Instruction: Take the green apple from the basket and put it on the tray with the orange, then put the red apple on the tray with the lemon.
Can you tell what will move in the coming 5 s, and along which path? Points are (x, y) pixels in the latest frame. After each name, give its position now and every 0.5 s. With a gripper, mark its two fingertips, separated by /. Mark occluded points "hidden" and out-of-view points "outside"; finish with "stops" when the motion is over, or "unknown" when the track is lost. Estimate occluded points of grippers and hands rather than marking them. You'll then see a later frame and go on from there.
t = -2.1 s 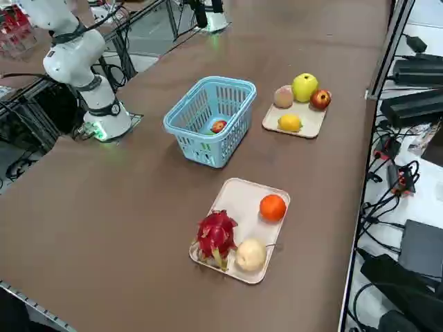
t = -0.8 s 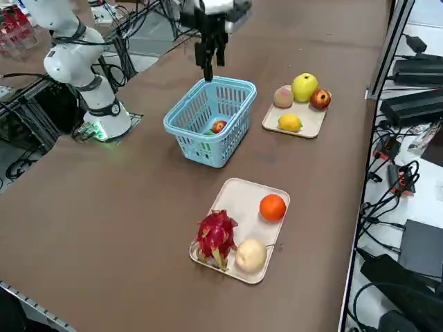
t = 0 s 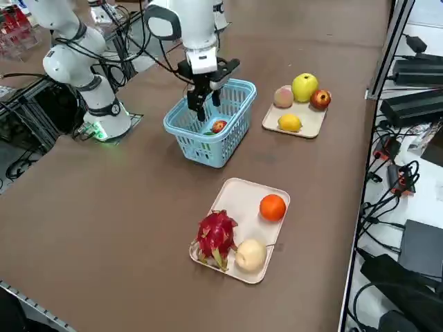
gripper: (201, 119)/(217, 105) (197, 132)/(214, 119) (197, 140)/(216, 129) (201, 142)/(222, 132) (202, 141)/(222, 131) (201, 142)/(222, 132) (201, 143)/(221, 134) (201, 145)/(220, 136) stops

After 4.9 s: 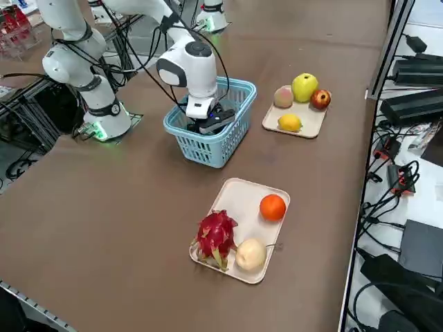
green apple: hidden hidden (206, 138) (205, 124) (210, 100) (219, 109) (229, 151) (239, 193) (239, 196) (238, 200) (238, 201)
gripper: (201, 147)/(218, 139) (202, 145)/(220, 137) (204, 145)/(218, 138) (200, 130)/(215, 123) (197, 93)/(214, 86) (218, 110)/(235, 101) (234, 174)/(250, 162) (233, 198)/(247, 187) (230, 206)/(250, 190) (226, 181)/(248, 164) (212, 108)/(235, 92)

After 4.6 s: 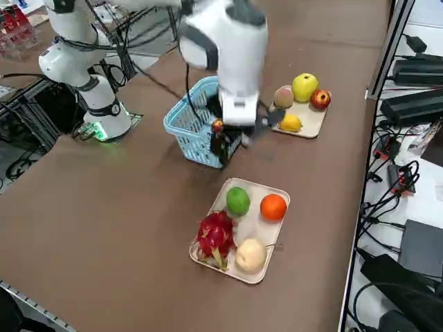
gripper: (222, 161)/(245, 145) (209, 102)/(232, 87) (201, 108)/(221, 94) (205, 109)/(222, 95) (208, 116)/(222, 102) (211, 122)/(224, 108) (213, 127)/(226, 113) (215, 128)/(228, 114) stops

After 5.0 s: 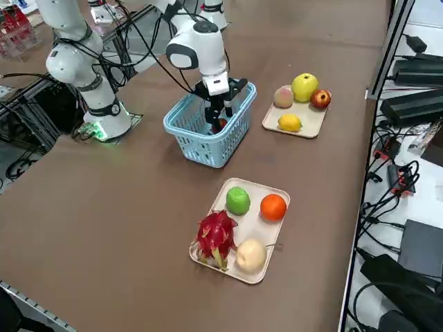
red apple: (219, 127) (219, 127) (219, 127) (219, 127) (220, 126) (221, 126) (222, 125) (222, 124) (222, 124) (221, 120) (217, 103)
gripper: (217, 130)/(229, 116) (216, 132)/(228, 119) (215, 133)/(228, 120) (215, 134)/(228, 121) (216, 134)/(228, 121) (217, 133)/(229, 120) (218, 131)/(229, 117) (217, 131)/(228, 118) (217, 132)/(227, 119) (218, 132)/(228, 120) (211, 122)/(222, 110)

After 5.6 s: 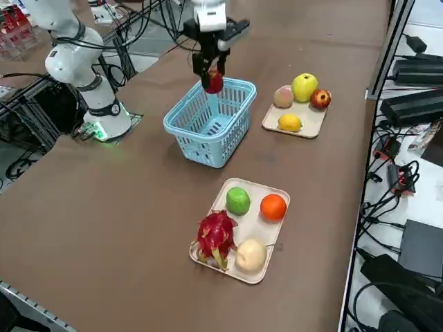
red apple: (213, 82) (244, 68) (258, 79) (271, 90) (284, 100) (284, 105) (283, 109) stops
gripper: (207, 87)/(221, 75) (236, 74)/(253, 62) (274, 81)/(291, 71) (288, 94)/(305, 85) (279, 104)/(294, 97) (276, 106)/(292, 100) (276, 108)/(294, 100) (278, 107)/(297, 99) (283, 88)/(302, 79) (268, 75)/(285, 61) (246, 71)/(258, 53)

